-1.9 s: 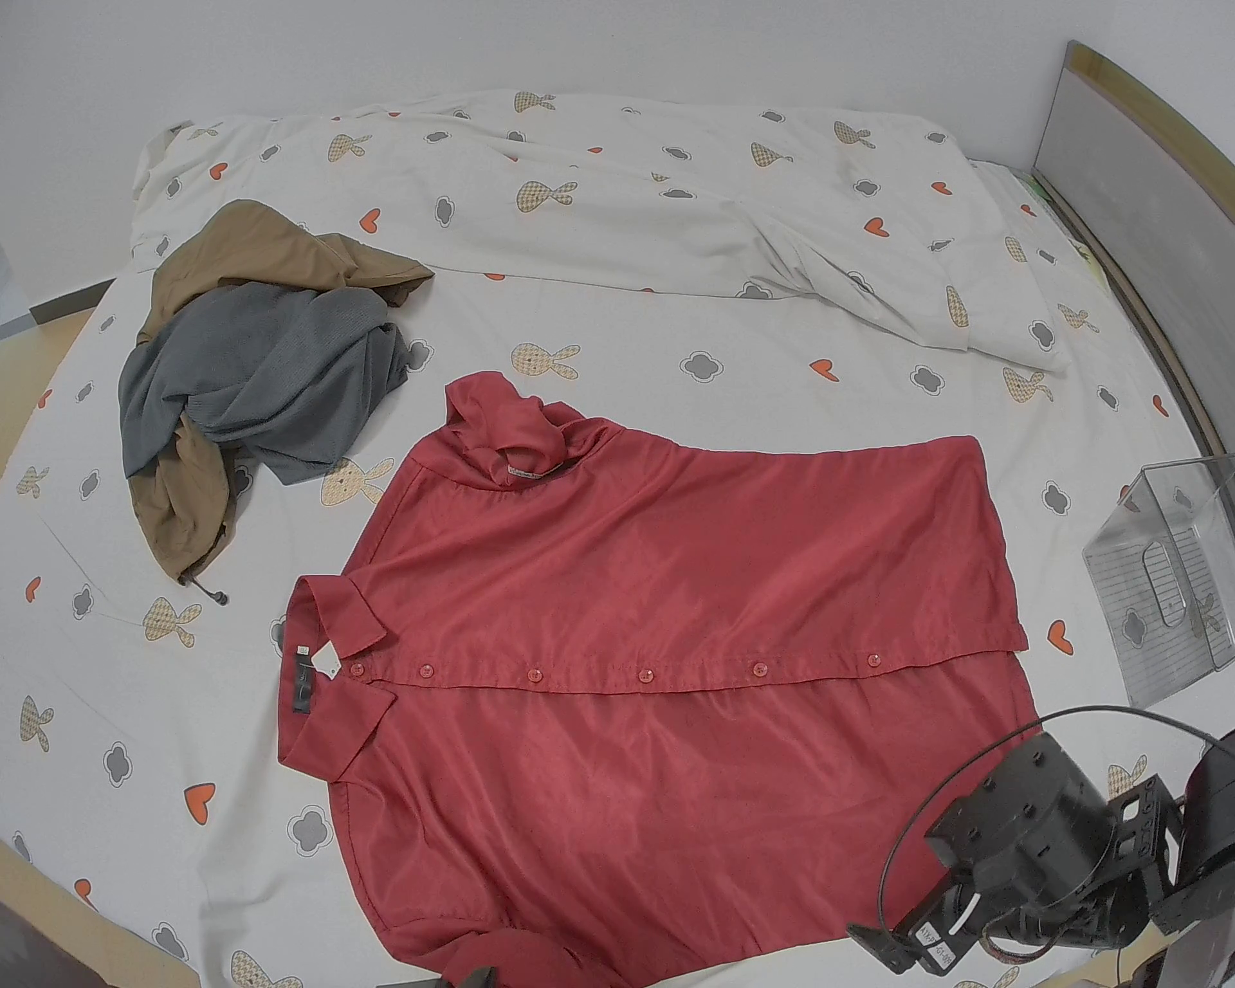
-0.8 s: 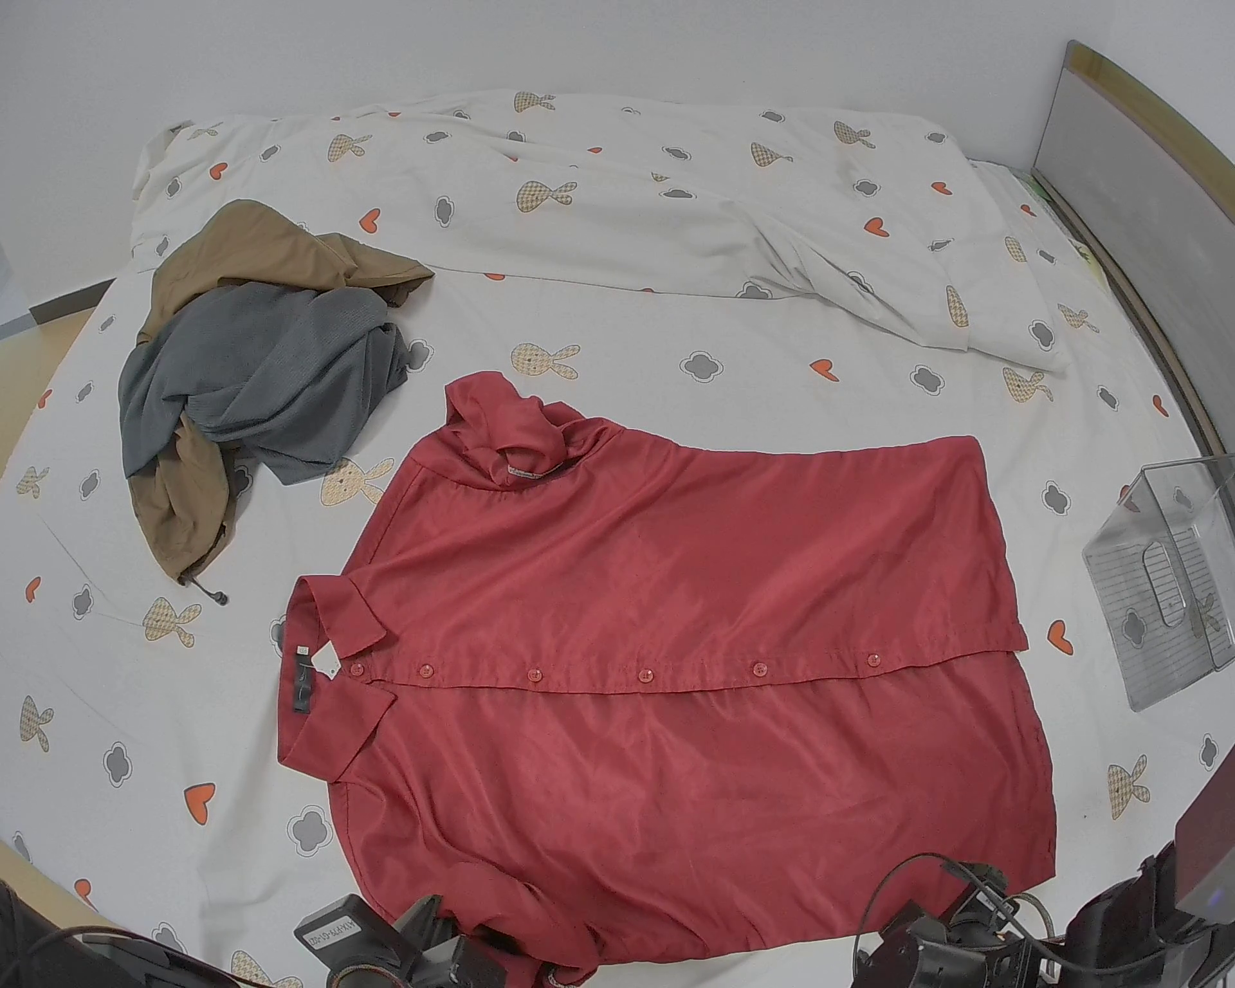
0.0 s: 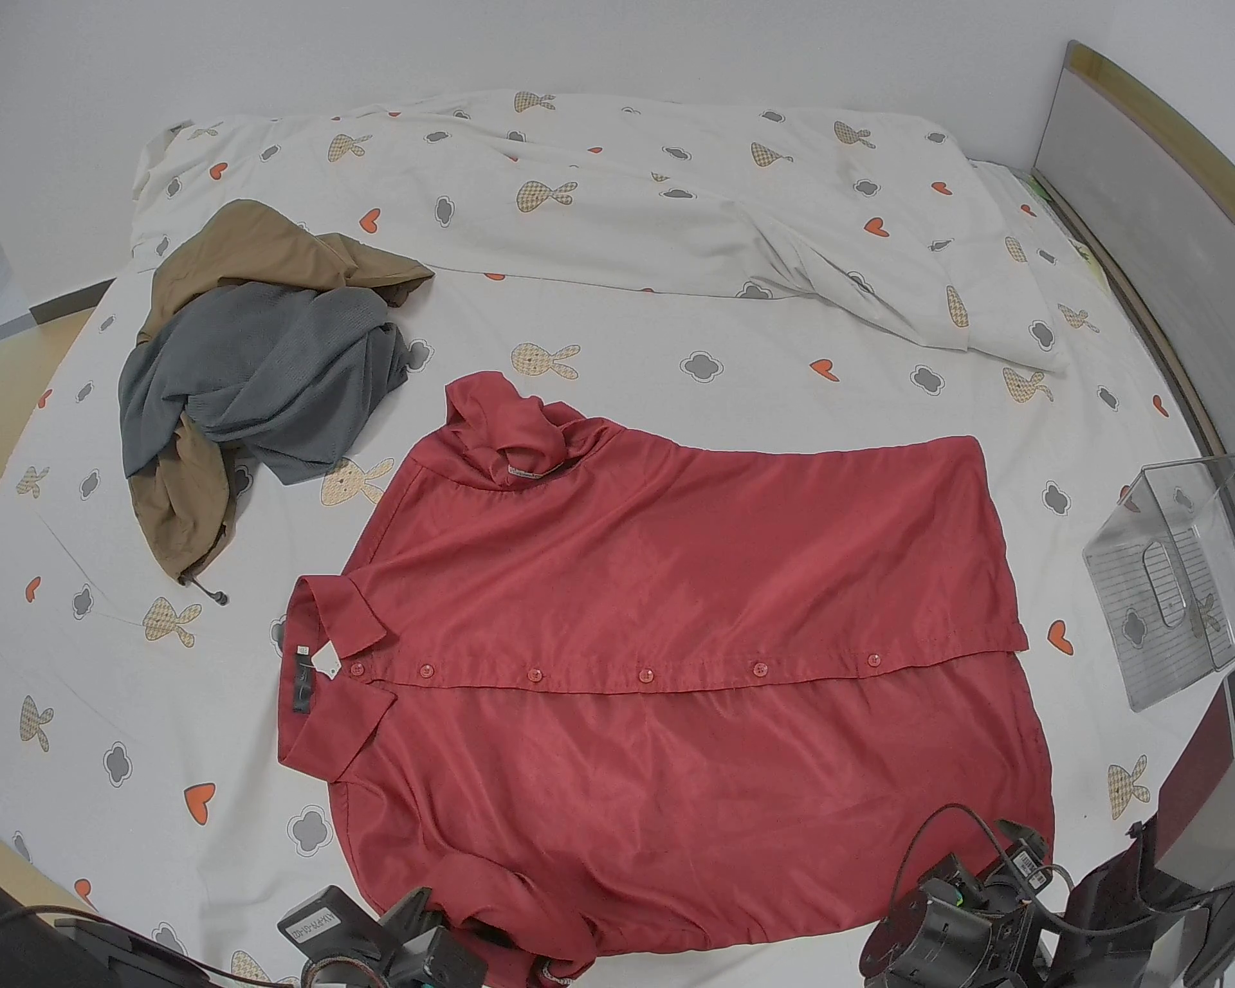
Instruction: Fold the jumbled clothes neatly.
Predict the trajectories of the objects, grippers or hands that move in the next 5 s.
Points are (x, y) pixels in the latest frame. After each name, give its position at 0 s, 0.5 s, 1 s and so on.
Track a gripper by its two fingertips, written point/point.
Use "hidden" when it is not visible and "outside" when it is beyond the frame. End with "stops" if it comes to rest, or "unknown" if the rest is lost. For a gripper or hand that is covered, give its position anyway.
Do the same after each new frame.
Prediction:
red button-up shirt: (668, 693) (668, 691) (668, 688) (666, 678) (662, 659) (659, 640) stops
robot's left gripper: (429, 890)/(435, 896) (423, 880)/(429, 886) (419, 879)/(426, 885) (392, 831)/(399, 837) (342, 732)/(350, 738) (349, 697)/(356, 702) (356, 672)/(362, 676) (340, 637)/(401, 672) (269, 611)/(381, 670) (193, 559)/(310, 594) (140, 515)/(264, 536)
robot's right gripper: (907, 895)/(999, 823) (926, 896)/(1018, 827) (967, 867)/(973, 863) (974, 836)/(980, 833) (967, 751)/(973, 748) (944, 729)/(950, 726) (928, 709)/(935, 707) (877, 693)/(938, 677) (863, 672)/(969, 653) (868, 690)/(975, 666) (858, 806)/(962, 752)

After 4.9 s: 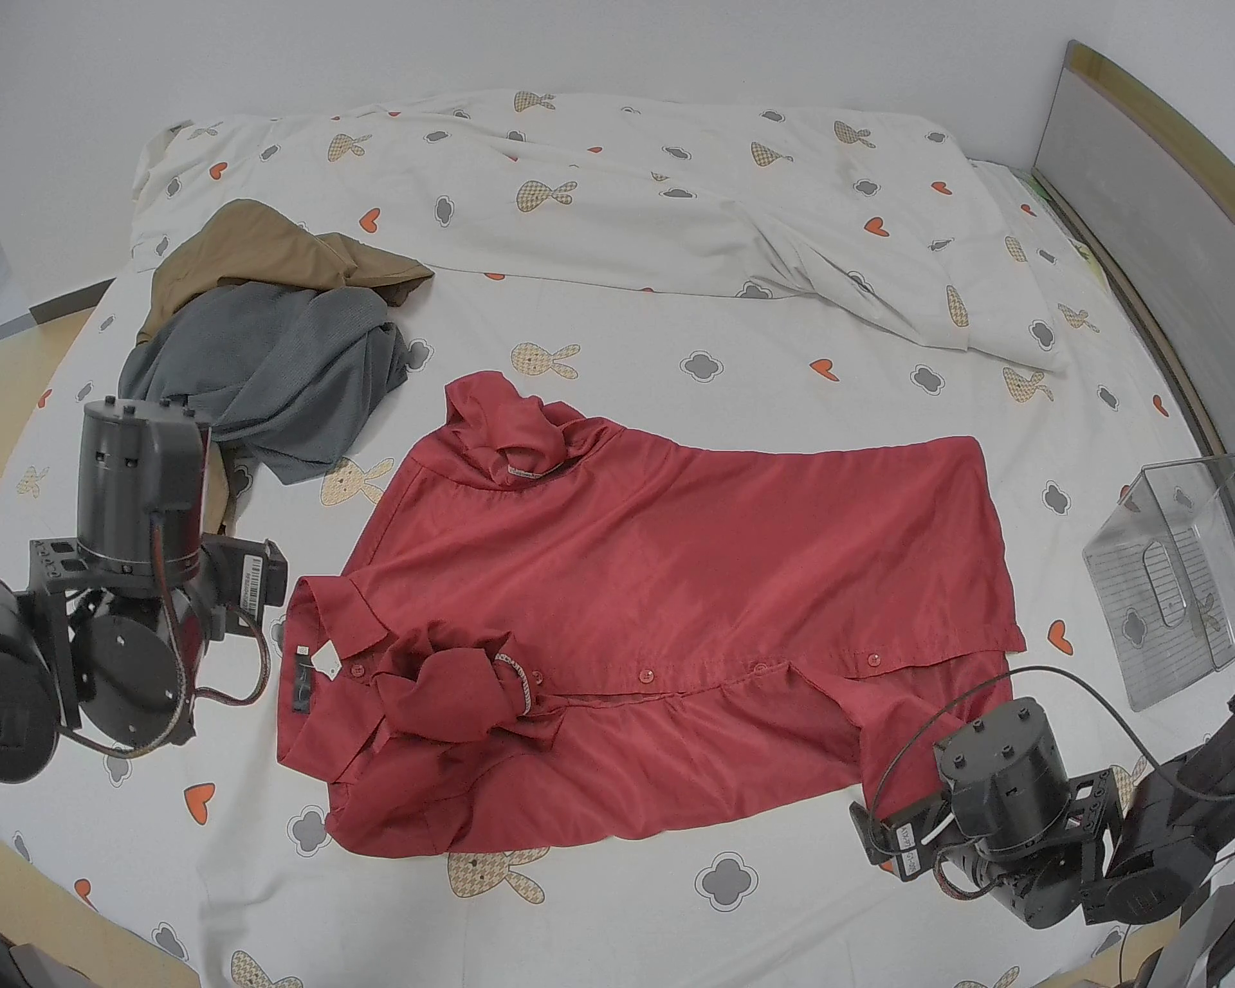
robot's left gripper: (148, 519)/(271, 542) (122, 506)/(246, 523) (120, 508)/(244, 525) (129, 512)/(252, 532) (134, 516)/(258, 538) stops
robot's right gripper: (857, 800)/(961, 747) (859, 831)/(958, 777) (899, 792)/(948, 769) (935, 764)/(940, 761) (978, 684)/(984, 683) (977, 659)/(982, 658) (944, 611)/(1032, 608) (925, 666)/(1017, 656) (942, 710)/(989, 702) (983, 698)/(988, 698) (997, 700)/(1000, 701)

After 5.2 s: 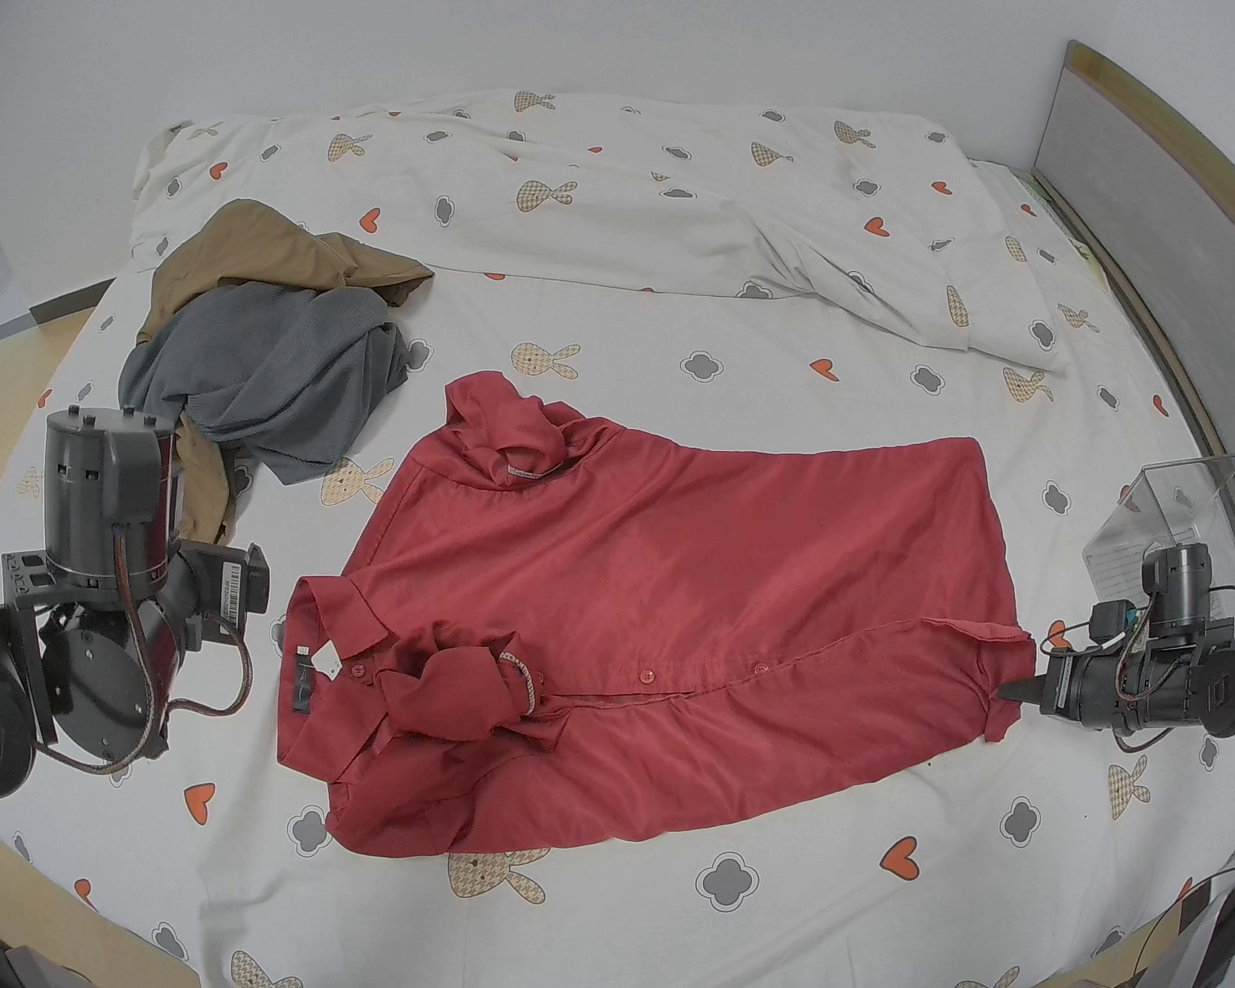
robot's left gripper: (135, 524)/(257, 547) (136, 526)/(257, 548) (156, 528)/(276, 553) (266, 569)/(374, 612) (249, 582)/(351, 620) (250, 585)/(352, 624) (251, 588)/(353, 627) (251, 588)/(353, 627) (255, 596)/(355, 634) (255, 599)/(355, 636) (260, 606)/(359, 642)
robot's right gripper: (1003, 688)/(1006, 689) (1017, 686)/(1026, 692) (1006, 657)/(1050, 684) (1000, 700)/(1044, 724) (986, 685)/(1031, 707) (977, 684)/(1016, 708) (1000, 695)/(1002, 696) (1033, 680)/(1036, 682) (1050, 690)/(1052, 692) (1046, 654)/(1066, 668) (996, 627)/(1041, 660)

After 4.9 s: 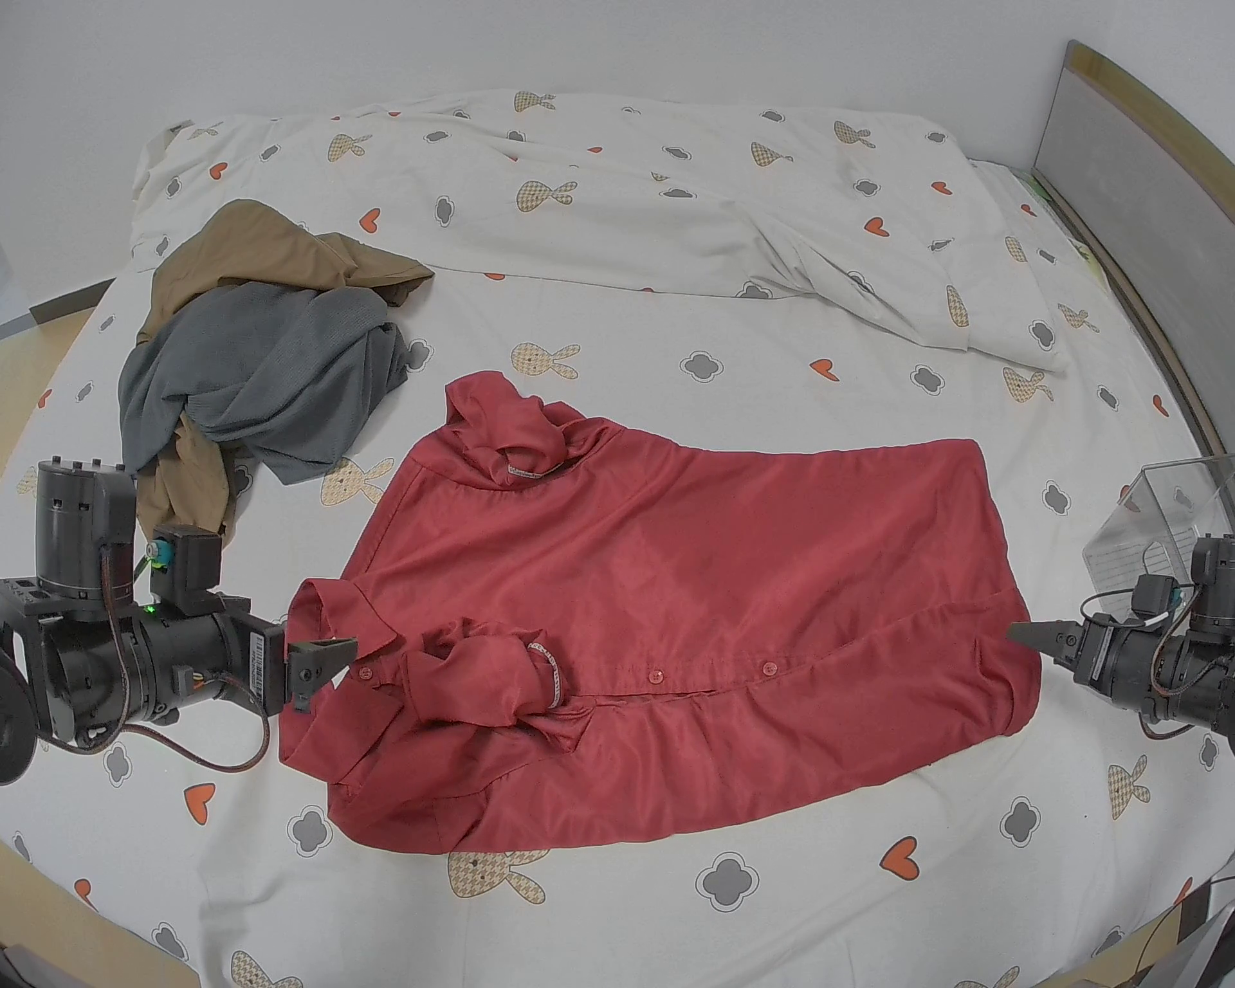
robot's left gripper: (258, 601)/(357, 638) (308, 659)/(399, 699) (365, 720)/(450, 767) (401, 735)/(479, 780) (413, 738)/(417, 740) (360, 694)/(364, 695) (366, 709)/(369, 711) (365, 711)/(369, 713) (365, 710)/(369, 712) (348, 697)/(352, 699) (322, 684)/(326, 685)
robot's right gripper: (1010, 628)/(1057, 658) (952, 661)/(998, 692) (961, 667)/(1006, 704) (966, 673)/(1010, 709) (963, 667)/(1004, 700) (958, 675)/(998, 709) (1004, 631)/(1041, 663) (1015, 692)/(1073, 707) (1003, 692)/(1032, 699) (1017, 690)/(1021, 691) (1021, 701)/(1024, 702)

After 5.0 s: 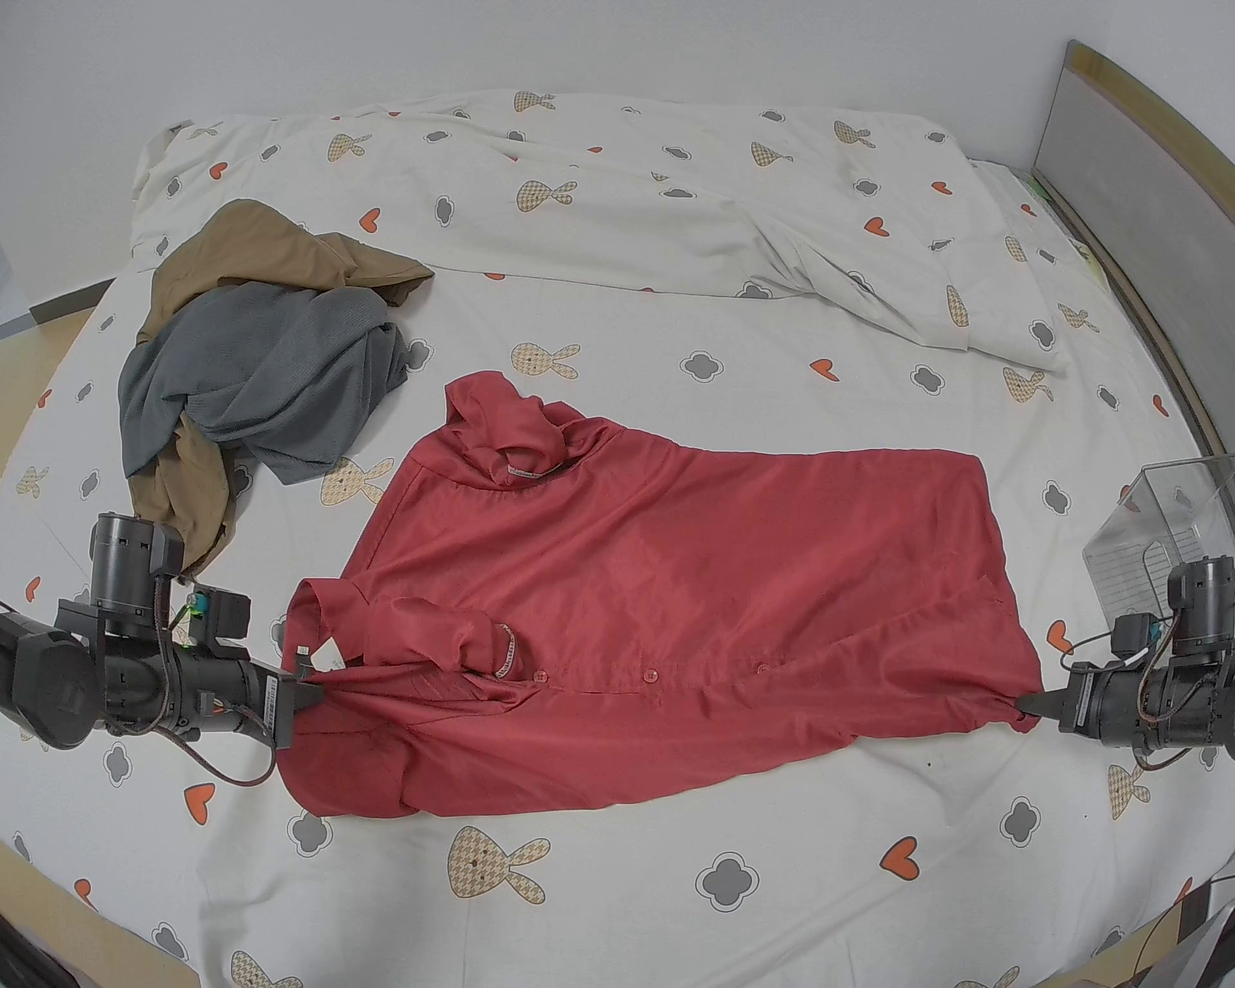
robot's left gripper: (322, 684)/(326, 685) (316, 688)/(320, 689) (321, 714)/(325, 716) (285, 718)/(353, 757) (273, 656)/(355, 702) (330, 646)/(406, 689) (366, 650)/(442, 696) (391, 640)/(467, 686) (426, 660)/(437, 666) (411, 650)/(417, 653) (399, 634)/(405, 637)
robot's right gripper: (1021, 701)/(1024, 702) (1029, 700)/(1032, 701) (1035, 717)/(1039, 718) (1011, 693)/(1066, 707) (1009, 633)/(1065, 646) (972, 604)/(1029, 618) (951, 625)/(1009, 636) (939, 636)/(998, 646) (952, 646)/(980, 651) (977, 644)/(981, 645) (997, 640)/(1001, 641)

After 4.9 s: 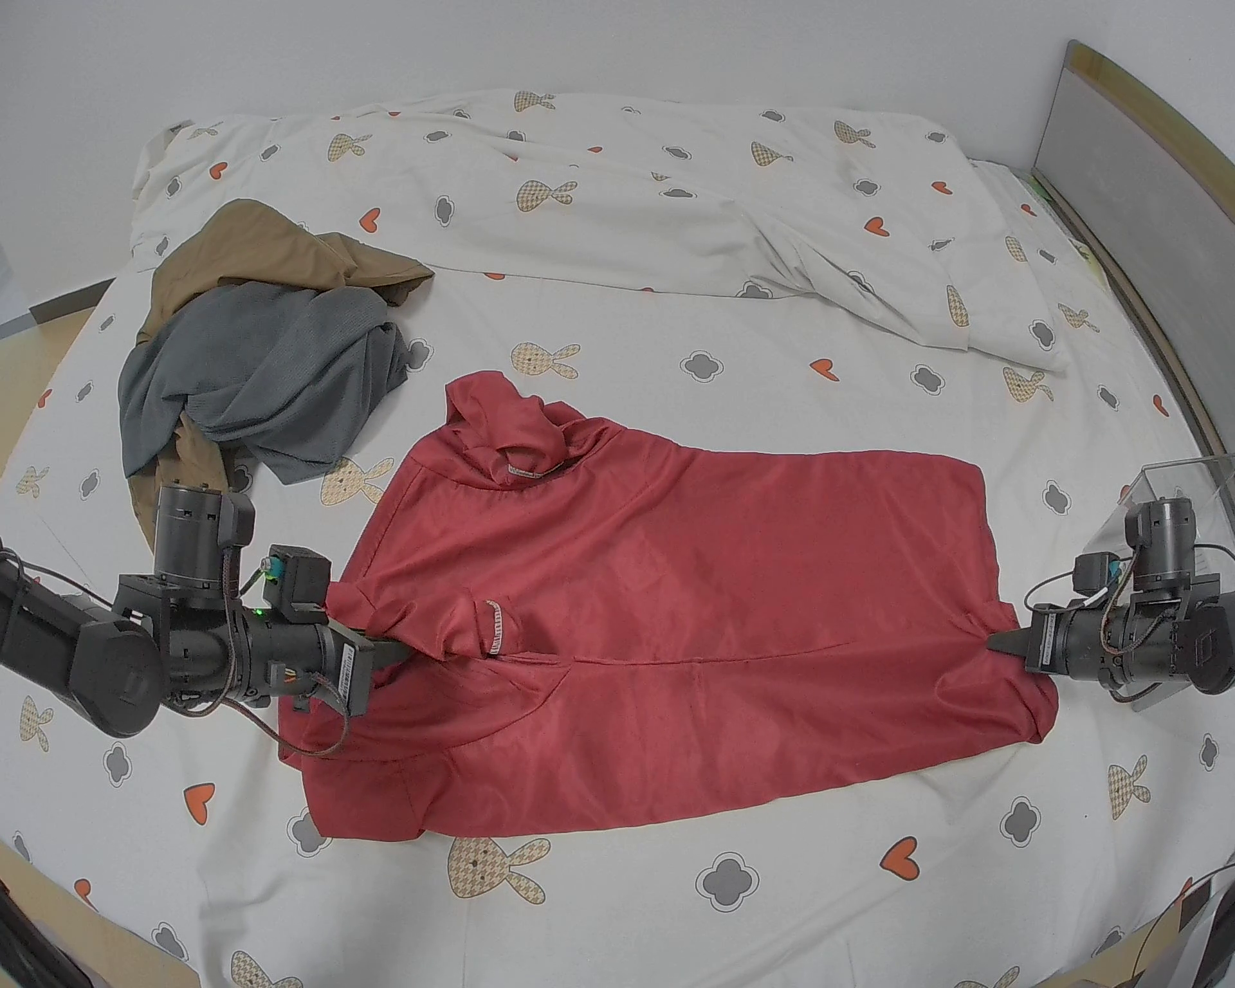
robot's right gripper: (995, 638)/(999, 639) (986, 640)/(1015, 646) (958, 626)/(1016, 637) (982, 639)/(986, 639) (1021, 639)/(1025, 640) (1026, 635)/(1030, 636) (1014, 620)/(1018, 621) (977, 615)/(1039, 625) (955, 611)/(1020, 619) (937, 632)/(1003, 636) (977, 639)/(981, 639)

